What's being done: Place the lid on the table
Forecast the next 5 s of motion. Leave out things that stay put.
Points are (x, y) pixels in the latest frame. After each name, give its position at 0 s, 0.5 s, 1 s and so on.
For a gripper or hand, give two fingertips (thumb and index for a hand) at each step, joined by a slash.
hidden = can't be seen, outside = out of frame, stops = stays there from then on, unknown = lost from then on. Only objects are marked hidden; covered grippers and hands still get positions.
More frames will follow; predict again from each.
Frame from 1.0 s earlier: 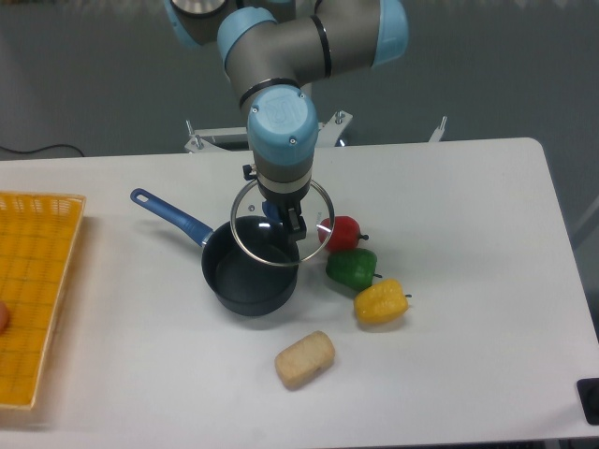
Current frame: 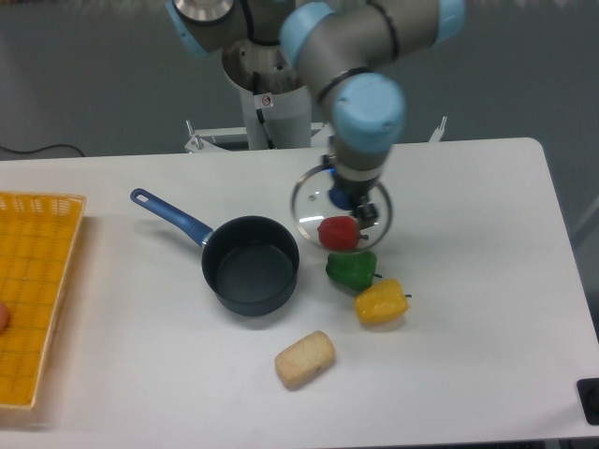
glass lid with blue knob: (342, 210) (397, 237) (410, 220) (419, 235) (425, 238) (427, 231) (421, 228) stops
red bell pepper: (340, 234) (321, 230) (285, 189) (282, 169) (286, 170) (296, 189) (307, 212) (316, 228) stops
green bell pepper: (352, 268) (345, 274) (328, 284) stops
hand on the left: outside outside outside (155, 208)/(182, 206) (202, 200)/(224, 196) (285, 188)/(299, 178) (301, 203)/(317, 195) (313, 209)/(330, 193) (234, 366)/(252, 377) (229, 397)/(244, 421) (279, 307)/(302, 321)
gripper: (347, 213)/(334, 181) (411, 199)/(398, 167) (426, 203)/(412, 173) (432, 209)/(417, 178) (446, 204)/(428, 170) (472, 224)/(451, 190) (474, 227)/(452, 194) (477, 231)/(455, 196) (477, 234)/(452, 195) stops

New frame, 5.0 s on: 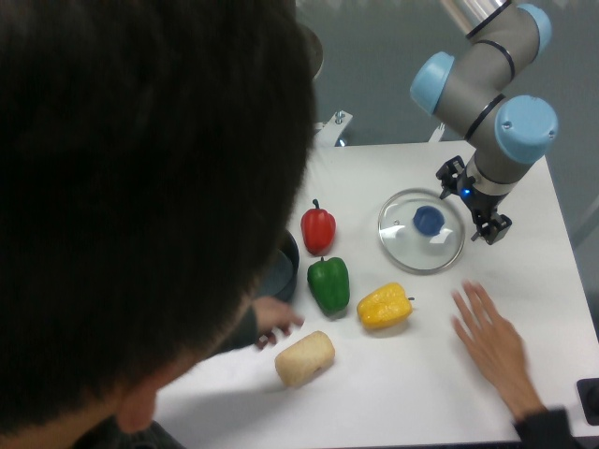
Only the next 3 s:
beige bread roll: (304, 359) (304, 359) (304, 359) (304, 359) (304, 359) (302, 345) (303, 341)
hand on the left: (279, 307)/(302, 321) outside outside outside (233, 413)/(238, 391) (292, 355)/(282, 330) (214, 408)/(227, 418)
hand on the right: (505, 319)/(477, 283) (470, 282)/(449, 254) (472, 283)/(449, 255) (523, 377)/(497, 344) outside outside outside
gripper: (478, 235)/(450, 197) (433, 209)/(409, 173) (428, 212)/(404, 175) (428, 211)/(402, 173) (451, 213)/(422, 175) (486, 221)/(452, 184) (488, 236)/(453, 199)

